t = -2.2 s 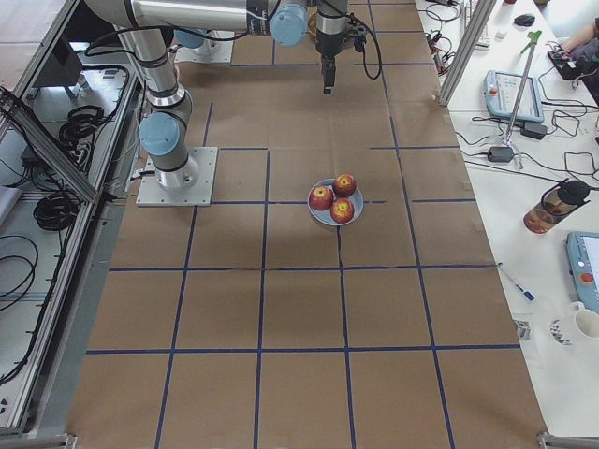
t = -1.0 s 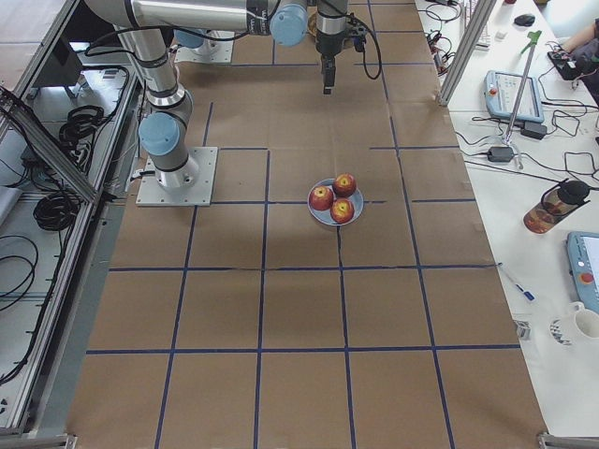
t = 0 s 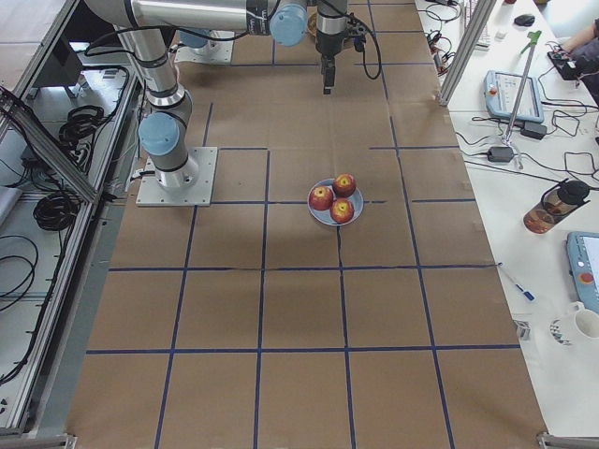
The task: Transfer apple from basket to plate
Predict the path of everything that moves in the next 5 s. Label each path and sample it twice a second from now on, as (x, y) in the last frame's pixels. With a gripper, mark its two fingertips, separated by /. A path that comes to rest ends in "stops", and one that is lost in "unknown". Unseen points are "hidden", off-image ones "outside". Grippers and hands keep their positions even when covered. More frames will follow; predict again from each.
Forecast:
robot's left gripper: outside/(320, 6) (338, 8)/(331, 18) (347, 17)/(337, 25) (347, 21)/(336, 29) (341, 26)/(331, 33) (339, 28)/(329, 35) (338, 31)/(330, 37) (340, 28)/(335, 32) (345, 32)/(341, 38) (346, 60)/(344, 68) (345, 87)/(343, 95)

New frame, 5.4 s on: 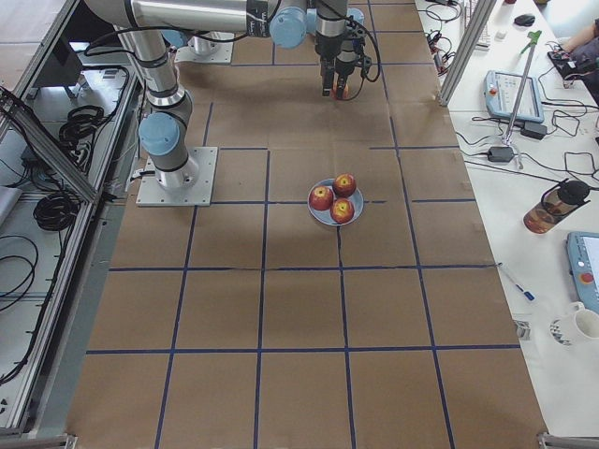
robot's left gripper: (342, 91)/(340, 100) (341, 94)/(339, 102) (342, 89)/(338, 103) (340, 56)/(336, 71) outside/(323, 7) outside stops
robot's right gripper: (324, 77)/(326, 95) (324, 77)/(325, 95) (324, 77)/(325, 96) (324, 77)/(325, 95) (325, 75)/(326, 93) (334, 66)/(334, 83) (338, 69)/(337, 85) (335, 81)/(336, 96) (334, 88)/(335, 103) (336, 91)/(337, 105) (341, 95)/(342, 104)

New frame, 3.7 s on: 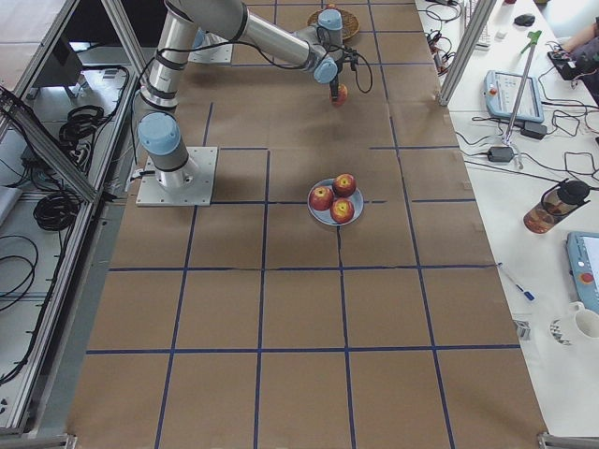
red-yellow apple: (338, 94) (342, 92) (346, 89) (350, 86) (365, 99) (362, 125) (354, 154) (342, 178) (339, 184) stops
robot's right gripper: (334, 85)/(335, 100) (335, 90)/(336, 104) (338, 94)/(338, 105) (347, 91)/(348, 99) (363, 99)/(365, 108) (358, 137)/(361, 148) (339, 175)/(342, 187) (333, 182)/(336, 195) (335, 185)/(337, 198) (333, 183)/(337, 202) (338, 174)/(344, 196)

